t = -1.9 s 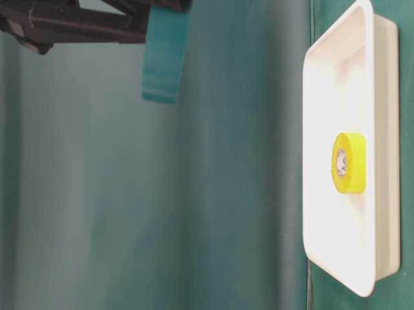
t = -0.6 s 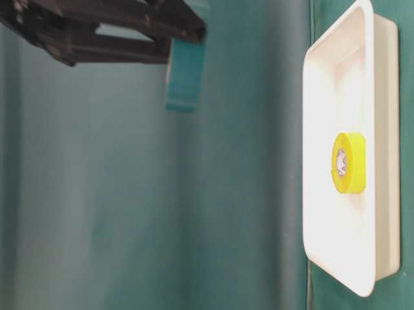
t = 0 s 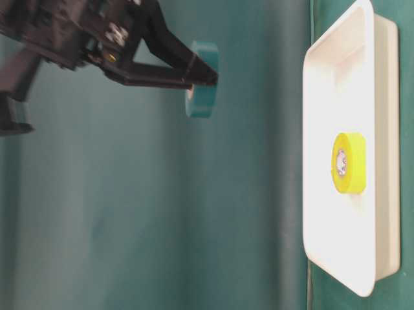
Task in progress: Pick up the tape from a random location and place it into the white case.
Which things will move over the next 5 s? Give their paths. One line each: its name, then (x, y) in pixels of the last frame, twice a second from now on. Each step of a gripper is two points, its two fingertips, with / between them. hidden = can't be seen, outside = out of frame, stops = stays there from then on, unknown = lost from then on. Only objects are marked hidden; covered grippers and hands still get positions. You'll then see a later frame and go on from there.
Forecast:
teal tape roll: (202, 79) (214, 85) (217, 86) (217, 87) (221, 85) (258, 86) (306, 90) (337, 89) (337, 90) (338, 88) (347, 88)
robot's right gripper: (198, 82)/(192, 82) (213, 98)/(207, 92) (211, 98)/(206, 92) (211, 98)/(206, 92) (212, 98)/(207, 92) (242, 96)/(236, 90) (309, 109)/(300, 103) (337, 106)/(328, 99) (336, 107)/(327, 100) (336, 106)/(327, 99) (333, 113)/(308, 95)

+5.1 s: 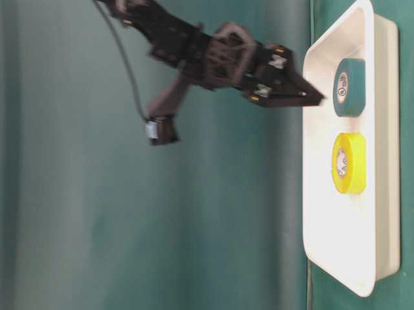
robot's right gripper: (308, 112)/(287, 93) (230, 95)/(216, 77) (234, 108)/(219, 94) (253, 104)/(229, 107) (199, 25)/(188, 44) outside outside outside stops

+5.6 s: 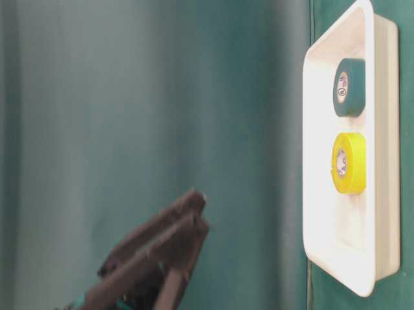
robot's left gripper: (184, 202)/(183, 240) (180, 180)/(175, 209) (210, 174)/(218, 200) (227, 182)/(242, 210) (227, 182)/(242, 210) (225, 177)/(240, 204) (335, 181)/(392, 208) outside outside outside outside

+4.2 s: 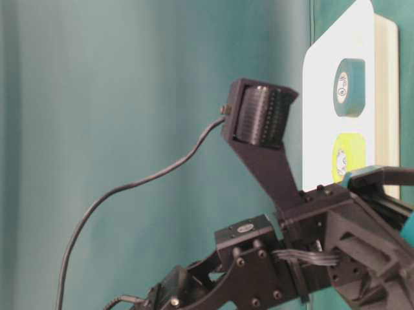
white tape roll: hidden hidden hidden (313, 181) (177, 199) (153, 207) (153, 206) (153, 206) (157, 199) (165, 200) (173, 209)
robot's left gripper: outside outside outside (312, 178)/(322, 184) (166, 199)/(165, 208) (140, 208)/(137, 217) (140, 208)/(137, 218) (141, 208)/(138, 218) (143, 201)/(140, 208) (154, 190)/(153, 190) (161, 202)/(160, 199)

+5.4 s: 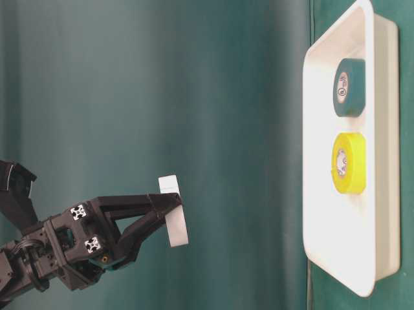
white tape roll: (173, 211) (174, 213) (178, 215) (234, 215) (285, 218) (313, 225) (336, 229) (345, 227) (353, 224) (358, 222) (358, 222)
robot's left gripper: (161, 203)/(160, 199) (163, 205)/(163, 202) (163, 205)/(163, 202) (202, 208)/(203, 205) (302, 209)/(307, 206) (321, 210)/(326, 207) (327, 217)/(333, 213) (314, 213)/(337, 198) (282, 218)/(300, 204) (219, 213)/(229, 201) (220, 198)/(231, 191)

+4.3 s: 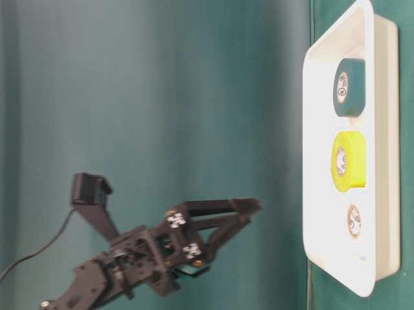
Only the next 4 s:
robot's left gripper: (234, 215)/(245, 200) (218, 210)/(228, 198) (223, 183)/(238, 186) (223, 211)/(238, 222) (170, 266)/(172, 293) outside outside outside outside

